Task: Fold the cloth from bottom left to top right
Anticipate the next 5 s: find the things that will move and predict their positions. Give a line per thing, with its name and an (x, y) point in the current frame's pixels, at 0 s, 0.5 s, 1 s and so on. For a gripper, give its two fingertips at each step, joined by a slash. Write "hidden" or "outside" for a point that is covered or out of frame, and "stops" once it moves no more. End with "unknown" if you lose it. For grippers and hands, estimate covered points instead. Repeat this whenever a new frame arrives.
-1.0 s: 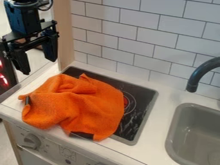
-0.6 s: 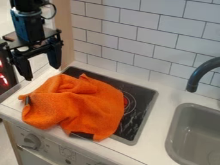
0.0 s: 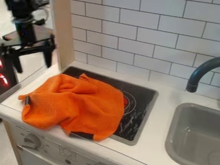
orange cloth: (76, 105) (76, 105) (76, 105) (76, 105) (77, 106) (78, 106) (79, 106) (80, 103) (82, 101) (84, 99) (85, 102)
black robot gripper: (20, 73)/(49, 68) (19, 73)/(45, 71) (25, 78)/(49, 77) (24, 82)/(48, 81) (32, 87)/(54, 86) (41, 90)/(54, 88) (48, 84)/(54, 84) (51, 70)/(57, 71) (61, 60)/(66, 61) (80, 59)/(86, 61) (90, 78)/(96, 82)

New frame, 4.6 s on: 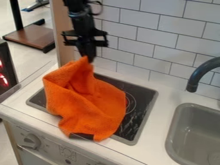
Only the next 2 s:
orange cloth: (84, 99) (85, 103) (87, 106) (87, 108) (87, 109)
black robot gripper: (85, 60)/(91, 62) (91, 83)/(97, 87) (98, 105)/(103, 112) (100, 112)/(108, 120) (97, 103)/(114, 113)

